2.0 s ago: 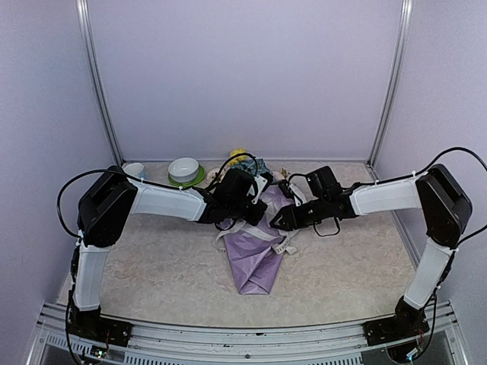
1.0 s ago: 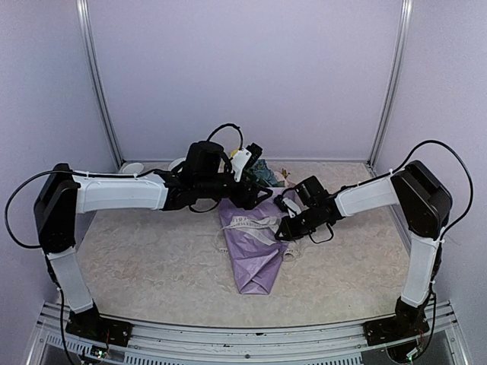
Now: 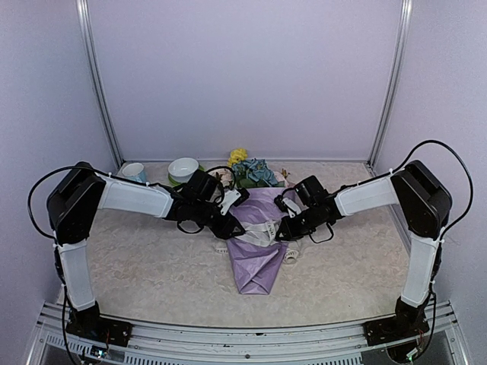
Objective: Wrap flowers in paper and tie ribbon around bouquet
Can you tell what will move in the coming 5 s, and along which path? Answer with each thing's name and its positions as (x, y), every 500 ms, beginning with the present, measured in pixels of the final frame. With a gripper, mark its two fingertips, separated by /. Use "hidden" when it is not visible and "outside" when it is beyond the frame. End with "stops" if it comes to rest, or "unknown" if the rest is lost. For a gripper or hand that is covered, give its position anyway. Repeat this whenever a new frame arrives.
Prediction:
white printed ribbon: (261, 237) (258, 228) (264, 225) (269, 227) (265, 230) (258, 230) (254, 233) (251, 236) (249, 239) stops
robot's left gripper: (237, 225)/(244, 233) (231, 223)/(231, 223) (195, 228)/(195, 228) (160, 226)/(160, 226) (132, 220)/(133, 220) (106, 217)/(106, 217) (92, 220)/(92, 219) (98, 215)/(98, 215) (194, 209)/(194, 209) (222, 224)/(222, 224) (255, 205)/(255, 205)
robot's right gripper: (277, 238)/(278, 237) (278, 236)/(278, 236) (312, 222)/(312, 222) (360, 214)/(360, 214) (369, 218)/(370, 218) (378, 227)/(378, 227) (379, 234)/(379, 235) (375, 235)/(376, 235) (304, 221)/(319, 221) (262, 218)/(281, 202) (271, 195)/(275, 192)

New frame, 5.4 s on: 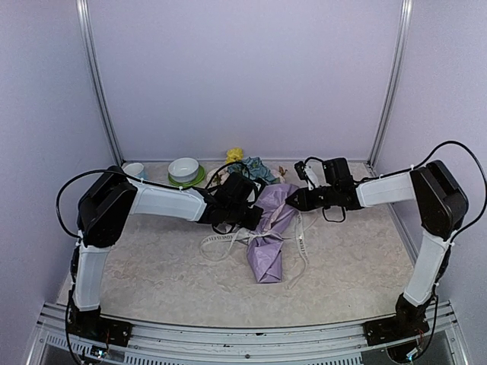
bouquet in purple paper: (257, 208) (257, 208) (257, 208) (257, 208) (257, 208) (256, 201) (254, 194) (242, 199) (236, 201) stops
white printed ribbon: (255, 240) (255, 240) (255, 240) (254, 239) (253, 238) (253, 228) (251, 219) (235, 227) (227, 230) stops
robot's left gripper: (257, 217)/(257, 217) (253, 216)/(253, 216) (246, 211)/(246, 211) (241, 209)/(242, 210) (232, 205)/(232, 205) (153, 187)/(153, 187) (92, 189)/(93, 189) (65, 195)/(65, 195) (78, 193)/(79, 193) (82, 193)/(83, 193) (84, 193)/(84, 193)
robot's right gripper: (286, 201)/(289, 201) (295, 199)/(309, 197) (295, 229)/(307, 226) (295, 218)/(305, 216) (287, 223)/(297, 220) (346, 217)/(346, 218) (374, 228)/(374, 228) (384, 230)/(385, 231) (313, 217)/(334, 212) (308, 238)/(325, 228) (261, 249)/(273, 229)

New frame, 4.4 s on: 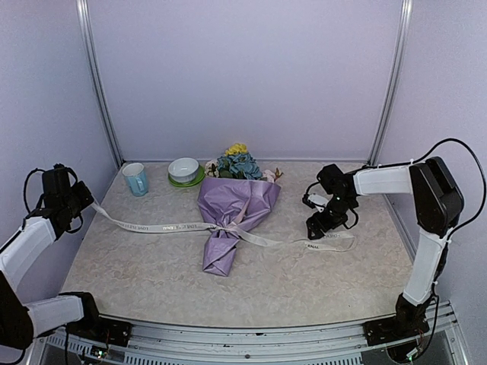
bouquet in purple paper: (236, 201) (236, 201) (242, 201) (250, 199) (256, 196) stops
white printed ribbon: (227, 231) (227, 231) (235, 230) (245, 227) (254, 223) (258, 224) (263, 222) (262, 215) stops
robot's left gripper: (82, 193)/(83, 193) (84, 193)/(84, 193) (84, 193)/(84, 193) (92, 195)/(92, 194) (97, 198)/(97, 198) (108, 194)/(108, 194) (189, 129)/(189, 129) (185, 108)/(185, 108) (178, 104)/(179, 104) stops
robot's right gripper: (309, 238)/(326, 228) (264, 248)/(277, 227) (266, 245)/(267, 245) (305, 225)/(305, 225) (313, 226)/(313, 226) (314, 231)/(314, 231) (292, 209)/(313, 197) (232, 238)/(239, 216) (228, 220)/(237, 205) (231, 225)/(238, 203) (224, 216)/(228, 205)

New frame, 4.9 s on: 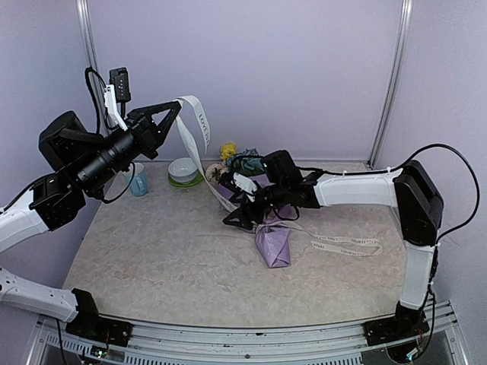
white printed ribbon: (260, 215) (257, 217) (281, 231) (283, 231) (285, 231) (285, 231) (285, 231) (285, 231) (284, 230) (262, 222) (235, 214)
robot's left gripper: (178, 104)/(178, 104) (161, 120)/(161, 120) (162, 220)/(184, 217) (228, 215)/(253, 227) (255, 215)/(265, 219) (260, 217)/(261, 217) (258, 218)/(258, 218) (260, 218)/(260, 218) (260, 219)/(260, 219) (262, 225)/(263, 225) (267, 238)/(267, 238)
robot's right gripper: (225, 222)/(231, 202) (235, 214)/(235, 214) (244, 207)/(244, 207) (246, 205)/(247, 204) (249, 202)/(249, 202) (251, 204)/(262, 199) (329, 220)/(352, 218) (372, 233)/(391, 239) (377, 244)/(377, 245) (302, 153)/(302, 153) (188, 166)/(188, 166)

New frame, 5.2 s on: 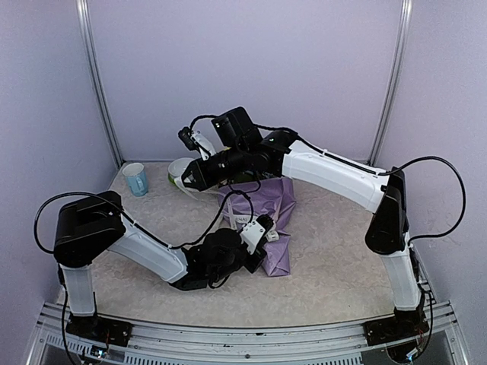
white printed ribbon: (234, 218) (230, 235) (230, 238) (230, 238) (231, 238) (231, 238) (231, 238) (242, 236) (268, 238) (285, 249) (286, 251)
robot's left gripper: (267, 238)/(267, 238) (268, 238)/(268, 238) (263, 236)/(263, 236) (263, 236)/(263, 236) (256, 233)/(265, 242) (195, 211)/(220, 210) (171, 245)/(175, 245) (219, 208)/(219, 208) (321, 222)/(321, 223) (340, 240)/(343, 251) (331, 222)/(342, 259)
robot's right gripper: (180, 183)/(182, 183) (178, 181)/(199, 170) (279, 218)/(280, 188) (266, 239)/(259, 214) (263, 230)/(263, 230) (263, 221)/(262, 221) (261, 218)/(260, 217) (258, 210)/(258, 209) (261, 203)/(261, 203) stops

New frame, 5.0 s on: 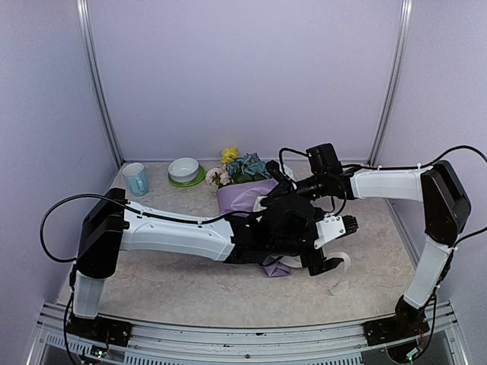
white printed ribbon: (286, 251) (282, 255) (282, 262) (281, 267) (281, 269) (281, 269) (281, 269) (280, 270) (279, 272) (277, 274) (276, 275)
robot's left gripper: (331, 224)/(342, 260) (329, 232)/(332, 271) (323, 263)/(320, 297) (308, 286)/(300, 319) (267, 200)/(275, 214) (244, 210)/(258, 223) (260, 213)/(260, 213) (258, 219)/(258, 220) (255, 224)/(256, 224) (254, 223)/(254, 223) (251, 224)/(251, 224)
robot's right gripper: (262, 204)/(262, 203) (262, 205)/(262, 204) (262, 205)/(262, 204) (263, 207)/(263, 206) (261, 205)/(261, 204) (256, 206)/(256, 205) (256, 211)/(257, 202) (264, 216)/(266, 213) (266, 230)/(266, 229) (263, 225)/(263, 225) (269, 229)/(270, 229)

